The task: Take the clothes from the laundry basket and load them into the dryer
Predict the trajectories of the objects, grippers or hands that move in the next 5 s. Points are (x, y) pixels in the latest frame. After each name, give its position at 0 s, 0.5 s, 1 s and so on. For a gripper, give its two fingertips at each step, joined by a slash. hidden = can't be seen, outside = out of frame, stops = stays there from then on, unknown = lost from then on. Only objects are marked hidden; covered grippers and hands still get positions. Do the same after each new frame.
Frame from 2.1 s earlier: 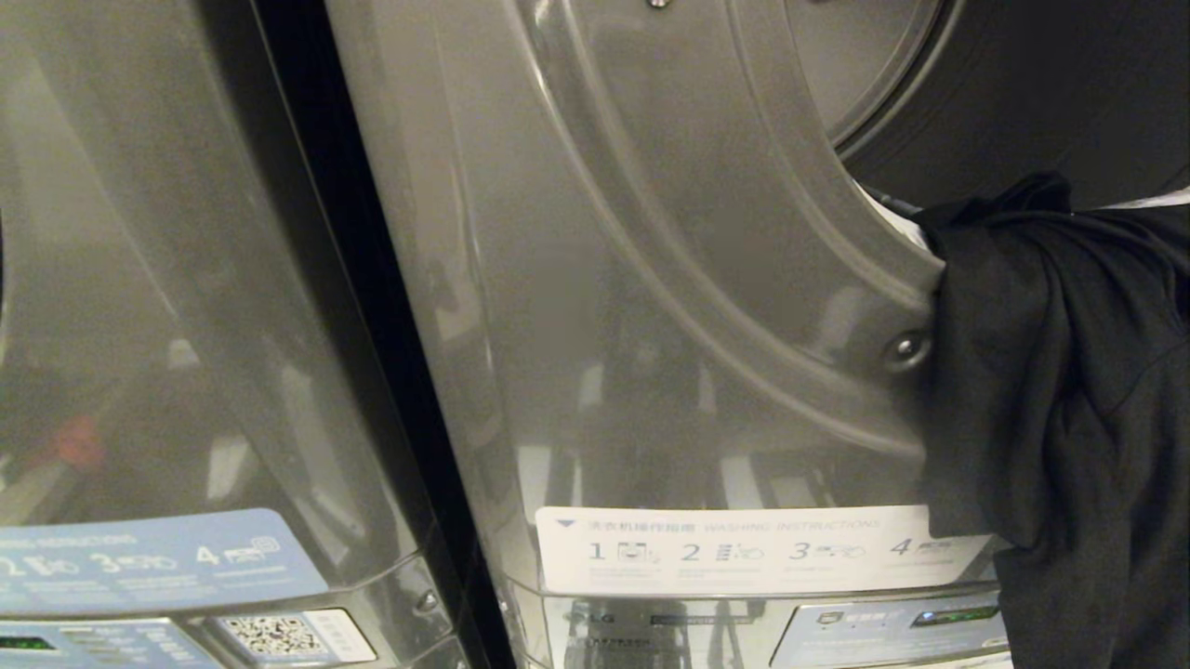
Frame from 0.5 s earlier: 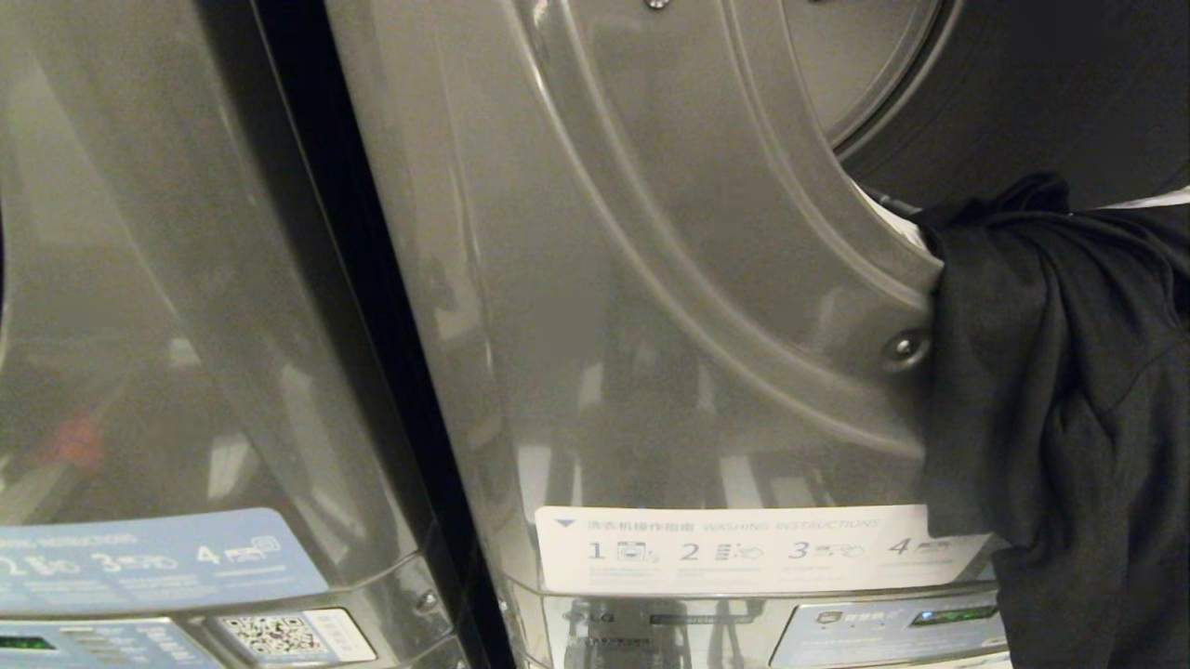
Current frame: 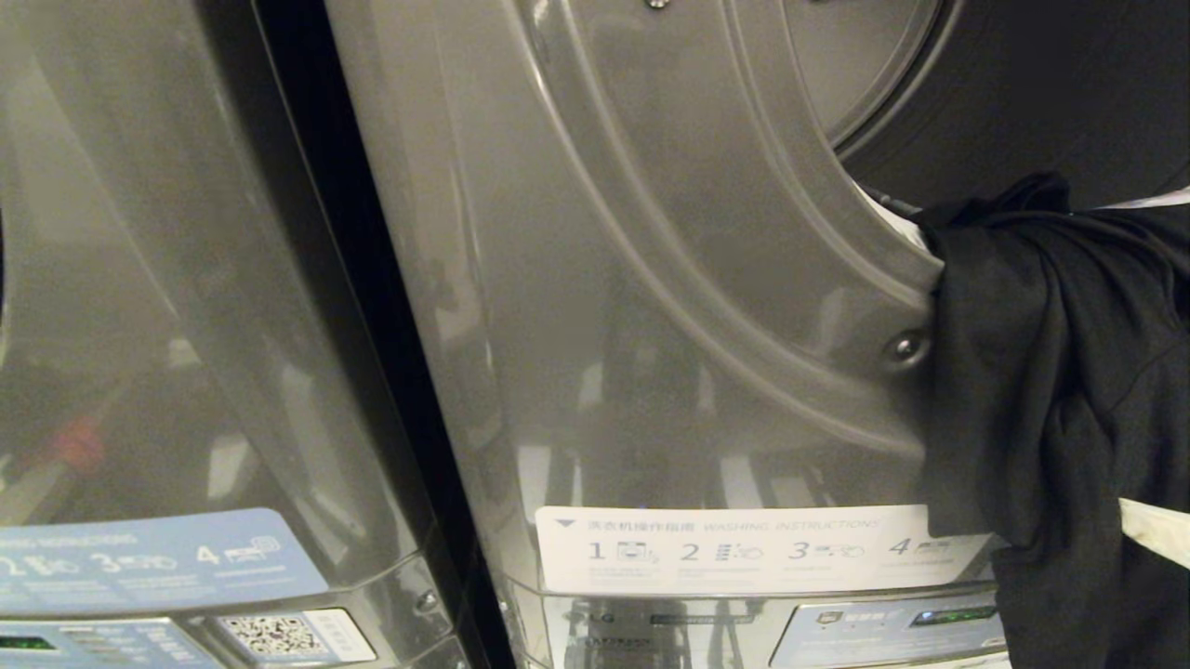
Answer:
black garment: (1075, 400) (1075, 398) (1075, 396) (1077, 392) (1080, 287) (1069, 199) (1028, 194) (988, 190) (953, 185) (918, 178) (887, 173)
right gripper: (1119, 500)/(1123, 530) (1133, 487)/(1135, 516) (1146, 475)/(1147, 502) (1166, 465)/(1168, 490) (1141, 278)/(1148, 299) (1089, 125)/(1101, 143) (1021, 132)/(1036, 147) (953, 139)/(971, 152) outside outside outside

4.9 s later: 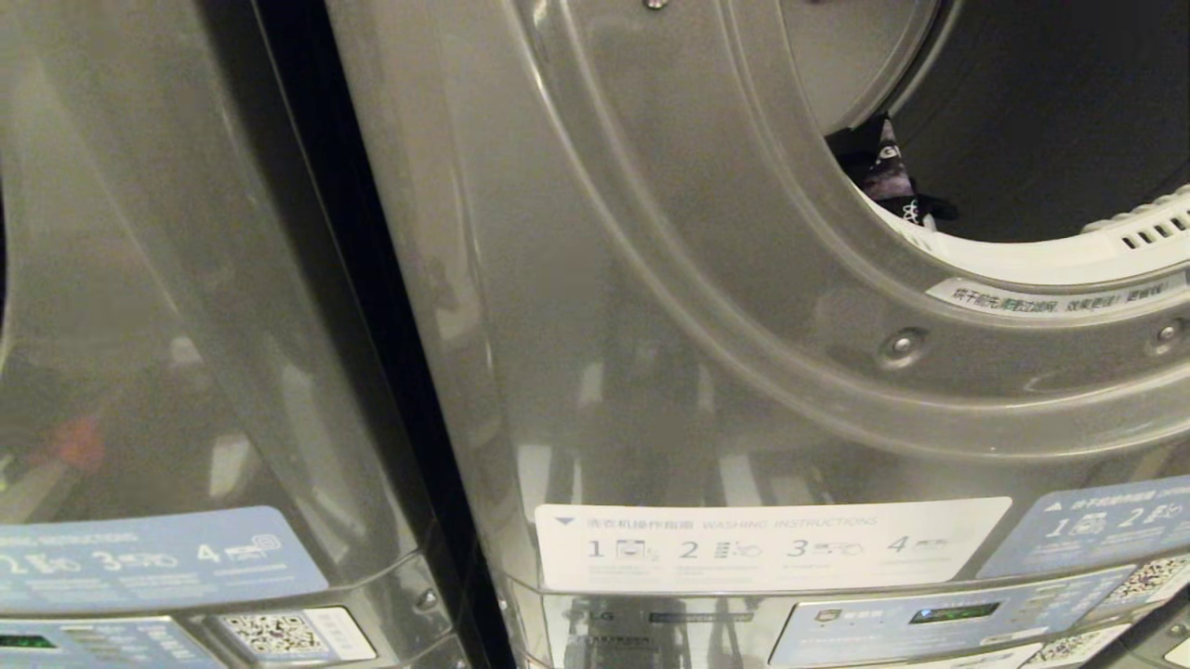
black garment: (887, 173) (887, 173) (887, 173) (887, 173) (887, 173) (864, 164) (826, 145) (796, 130) (782, 124) (758, 123) (720, 124)
round glass dryer door: hidden hidden hidden hidden hidden hidden hidden (1183, 84) (1173, 92) (1155, 104) (1133, 117)

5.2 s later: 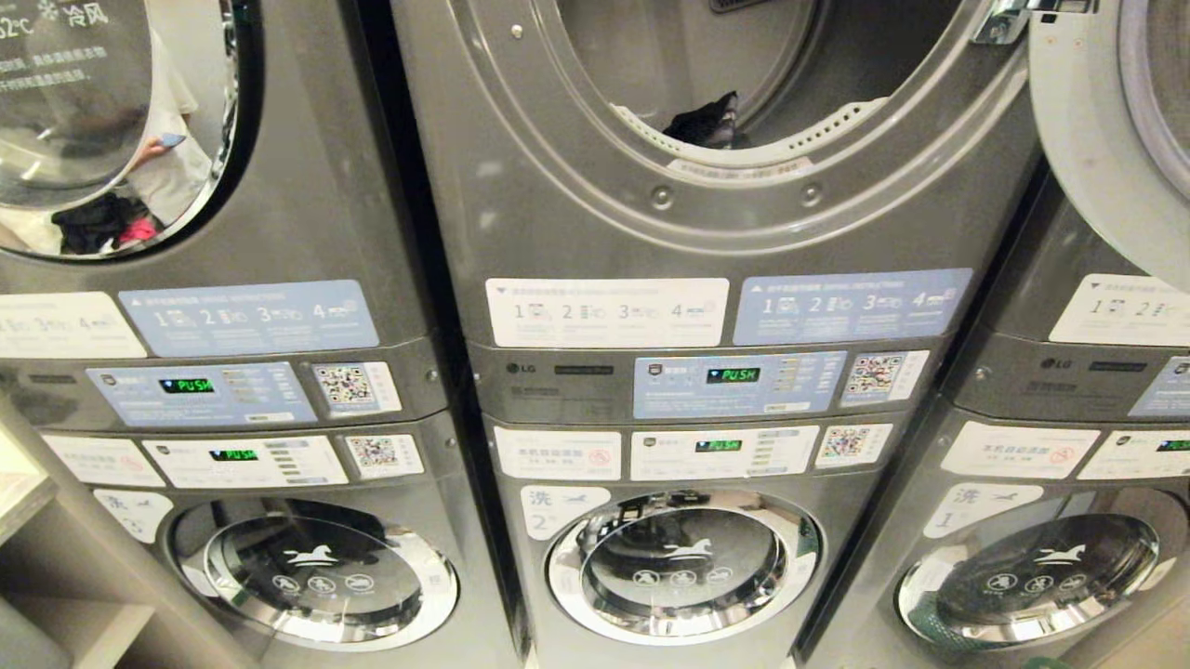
black garment: (705, 125) (646, 127) (585, 128) (527, 128) (474, 126) (459, 125) (446, 125) (446, 125) (448, 129) (460, 162) (469, 186)
round glass dryer door: (1125, 123) (1079, 129) (1030, 134) (973, 138) (919, 138) (905, 138) (892, 138) (892, 138) (892, 137) (886, 135) (881, 134)

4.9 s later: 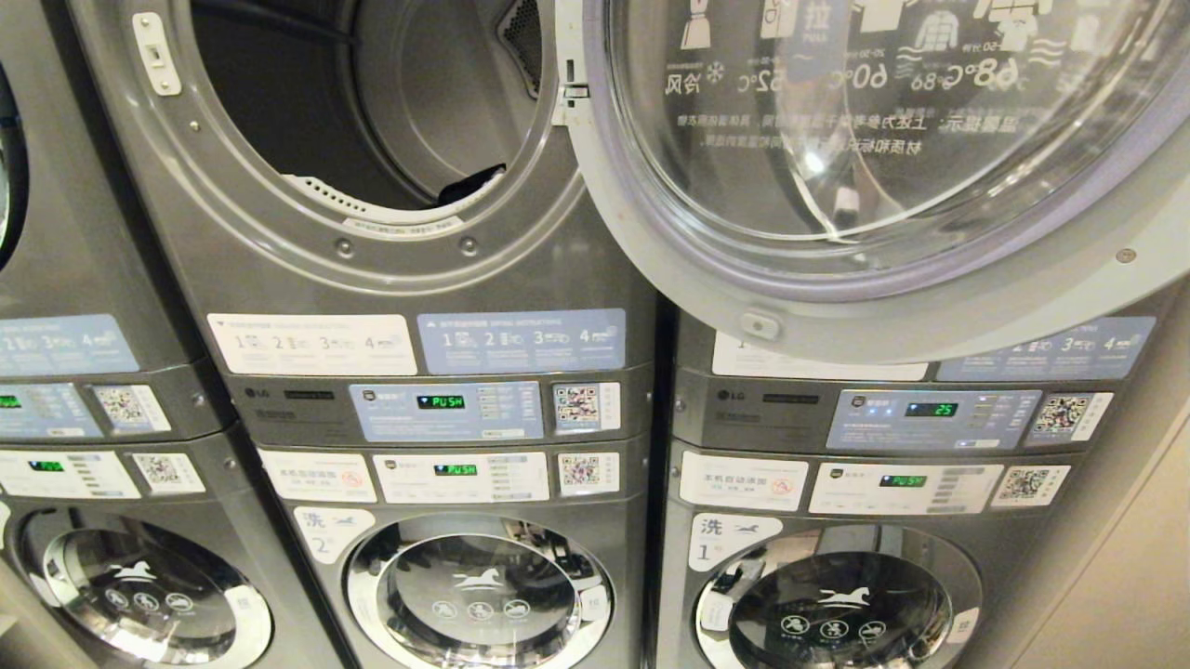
round glass dryer door: (881, 134) (881, 134) (879, 144) (876, 156) (860, 168) (790, 176) (559, 176) (303, 167) (279, 155) (282, 146) (284, 145)
right gripper: outside outside outside outside outside (974, 297)/(973, 323) (659, 216)/(648, 245) (346, 158)/(333, 181) (333, 164)/(322, 182) (846, 207)/(838, 220) (1142, 346)/(1135, 358)

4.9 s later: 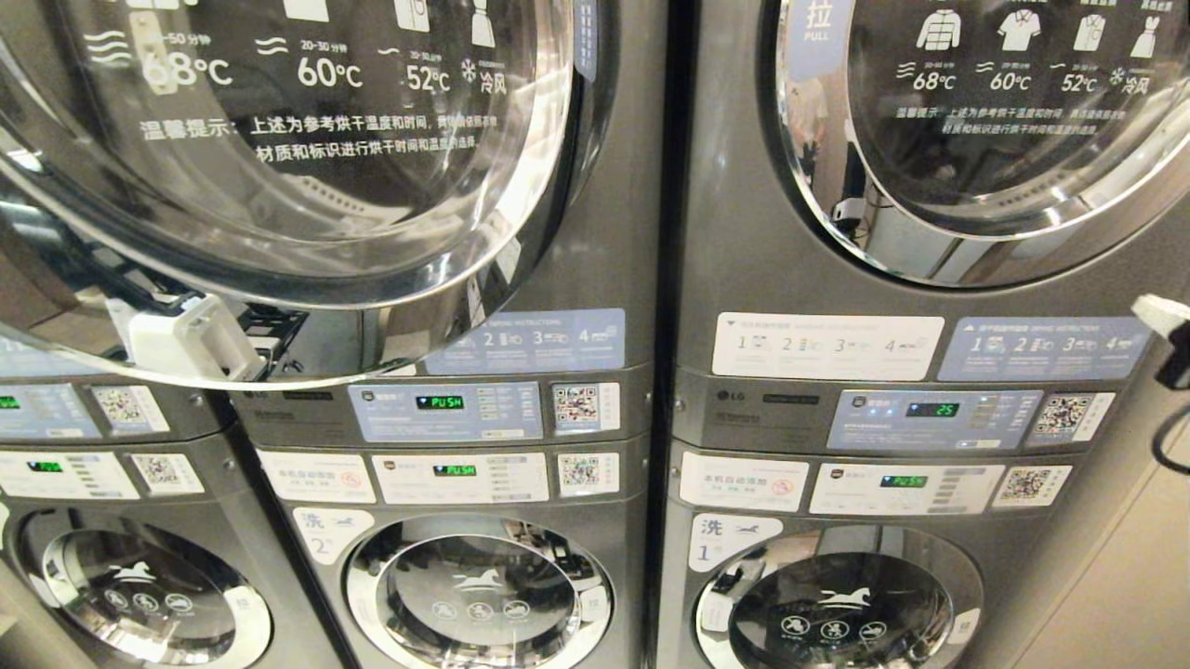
round glass dryer door: (283, 145) (287, 145) (288, 145) (288, 145) (288, 145) (288, 145) (288, 145) (288, 145) (285, 141) (285, 129) (304, 116)
right gripper: (1140, 297)/(1132, 308) (1145, 442)/(1140, 457) outside outside outside outside outside outside outside outside outside

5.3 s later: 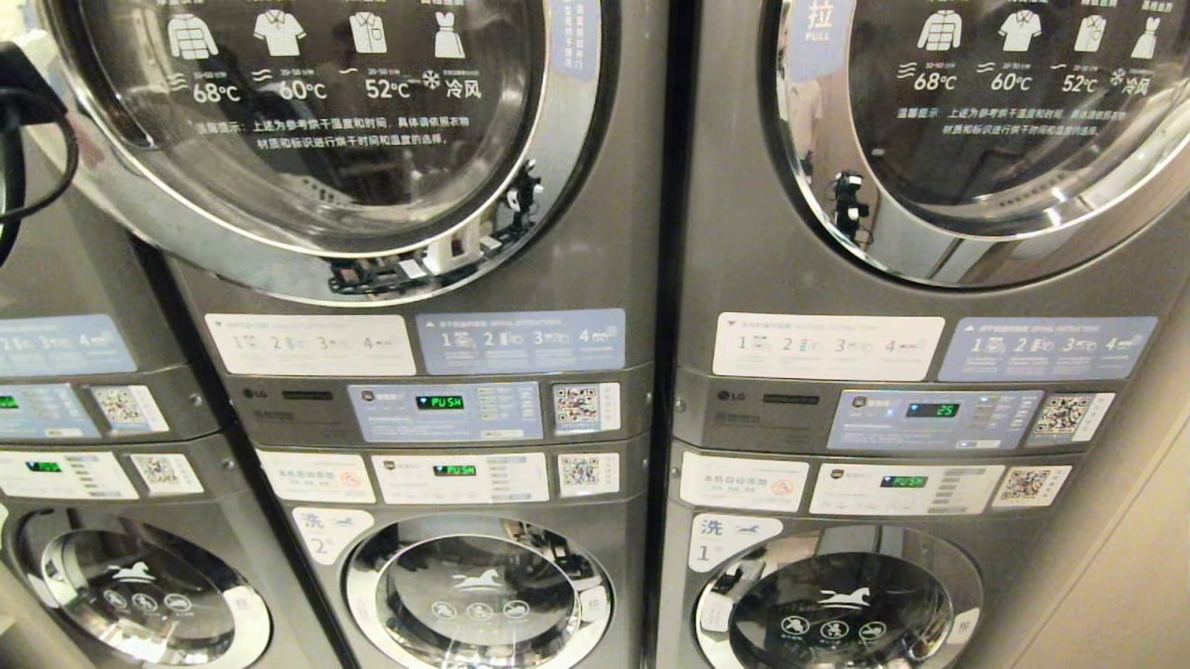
round glass dryer door: (316, 108) (335, 102) (344, 99) stops
left gripper: (48, 33)/(56, 48) (103, 64)/(108, 79) (133, 96)/(139, 110) (159, 127)/(164, 141) (179, 137)/(185, 150) (192, 141)/(198, 154) (158, 115)/(165, 129) (72, 48)/(82, 67) outside outside outside

